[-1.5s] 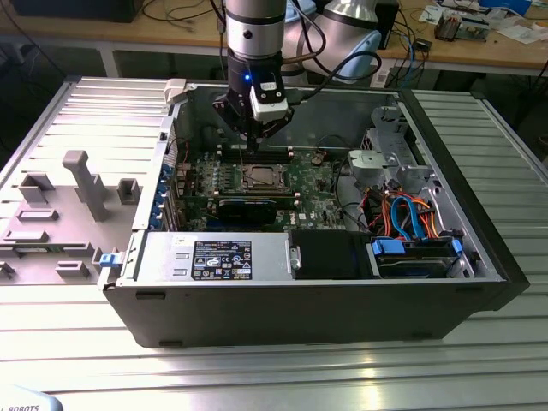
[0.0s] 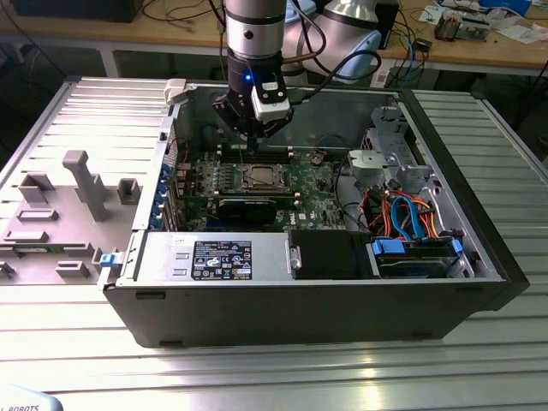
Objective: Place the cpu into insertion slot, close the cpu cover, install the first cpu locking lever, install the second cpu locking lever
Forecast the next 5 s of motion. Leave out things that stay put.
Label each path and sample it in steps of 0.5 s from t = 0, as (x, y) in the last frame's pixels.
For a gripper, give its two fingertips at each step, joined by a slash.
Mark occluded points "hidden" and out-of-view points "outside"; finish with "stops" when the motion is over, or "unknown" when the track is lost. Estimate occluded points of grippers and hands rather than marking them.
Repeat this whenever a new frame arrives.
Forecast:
gripper: (253, 151)/(253, 151) (253, 151)/(253, 151) (253, 147)/(253, 147) (252, 147)/(252, 147) (251, 147)/(251, 147) (251, 147)/(251, 147) (251, 147)/(251, 147) (251, 147)/(251, 147) (251, 147)/(251, 147) (245, 147)/(245, 147) (241, 148)/(241, 148)

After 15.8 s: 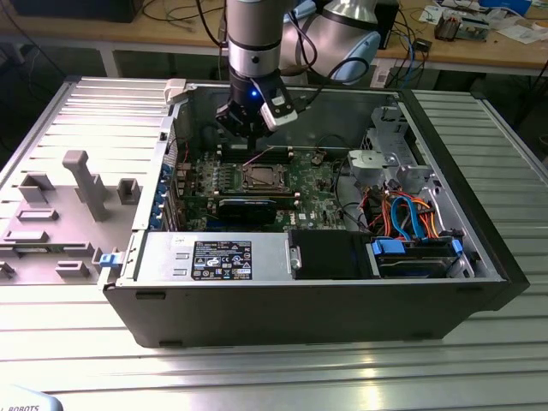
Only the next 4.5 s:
gripper: (252, 150)/(252, 150) (254, 151)/(253, 151) (253, 152)/(253, 152) (254, 151)/(254, 151) (256, 152)/(255, 152) (257, 152)/(257, 152) (259, 153)/(259, 153) (260, 154)/(260, 154) stops

